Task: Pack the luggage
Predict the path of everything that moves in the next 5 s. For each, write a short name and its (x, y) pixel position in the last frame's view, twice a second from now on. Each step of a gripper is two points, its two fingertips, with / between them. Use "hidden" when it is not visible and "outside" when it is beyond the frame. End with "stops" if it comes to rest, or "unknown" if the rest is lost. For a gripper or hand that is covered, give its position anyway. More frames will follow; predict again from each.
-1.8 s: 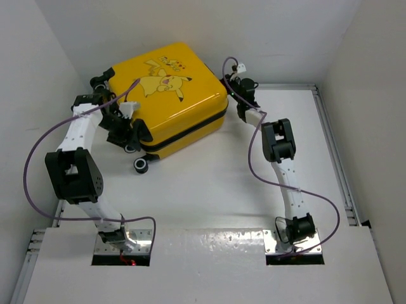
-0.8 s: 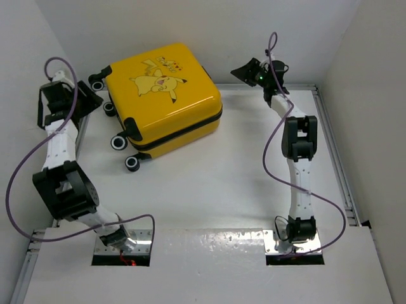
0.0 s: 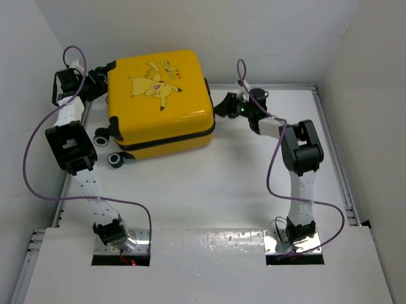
yellow Pikachu suitcase: (159, 105) (168, 118) stops
robot's left gripper: (104, 91)/(112, 87) (118, 83)/(132, 81) (100, 45)/(119, 46) (162, 111)/(174, 117) (166, 109)/(177, 116) (166, 108)/(177, 115) (158, 102)/(170, 107) (158, 101)/(169, 106) (159, 101)/(171, 109) stops
robot's right gripper: (210, 110)/(216, 110) (198, 158)/(201, 153) (197, 154)/(203, 145) (217, 149)/(225, 142) (211, 152)/(218, 144) (209, 148)/(212, 144) (213, 146)/(213, 146) (232, 132)/(232, 132) (216, 144)/(218, 141) (208, 146)/(209, 143) (211, 155)/(213, 152)

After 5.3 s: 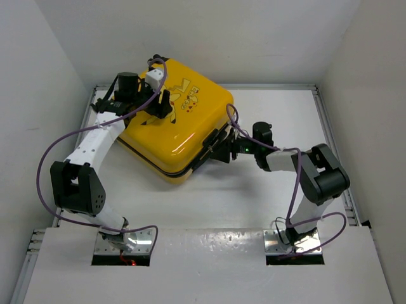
yellow Pikachu suitcase: (168, 118) (168, 118) (167, 118) (166, 118) (166, 118) (166, 118) (166, 118) (166, 118) (164, 116) (161, 117) (158, 118)
robot's left gripper: (160, 102)/(172, 109) (161, 102)/(173, 109) (162, 102)/(174, 109) (163, 102)/(175, 110) (165, 102)/(176, 111) (211, 153)/(218, 165) (210, 155)/(219, 165) (207, 146)/(217, 156) (204, 152)/(213, 162) (206, 155)/(206, 155) (181, 171)/(181, 172)
robot's right gripper: (210, 155)/(213, 150) (207, 152)/(209, 147) (205, 150)/(205, 149) (209, 147)/(209, 147) (229, 129)/(229, 129) (225, 129)/(225, 129) (225, 128)/(225, 128) (224, 128)/(224, 128) (223, 126)/(223, 126) (224, 125)/(224, 125) (224, 133)/(224, 133)

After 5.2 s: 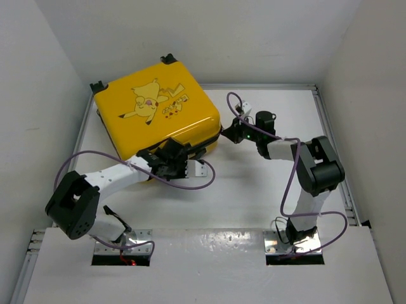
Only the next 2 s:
yellow Pikachu suitcase: (157, 118) (155, 110) (155, 106) (157, 103) (144, 106)
robot's left gripper: (180, 172)/(180, 172) (178, 159)/(178, 161) (184, 149)/(184, 166) (195, 133)/(206, 149) (177, 102)/(195, 113)
robot's right gripper: (224, 131)/(224, 131) (215, 112)/(215, 112) (232, 107)/(241, 104) (252, 104)/(269, 102) (259, 109)/(278, 108)

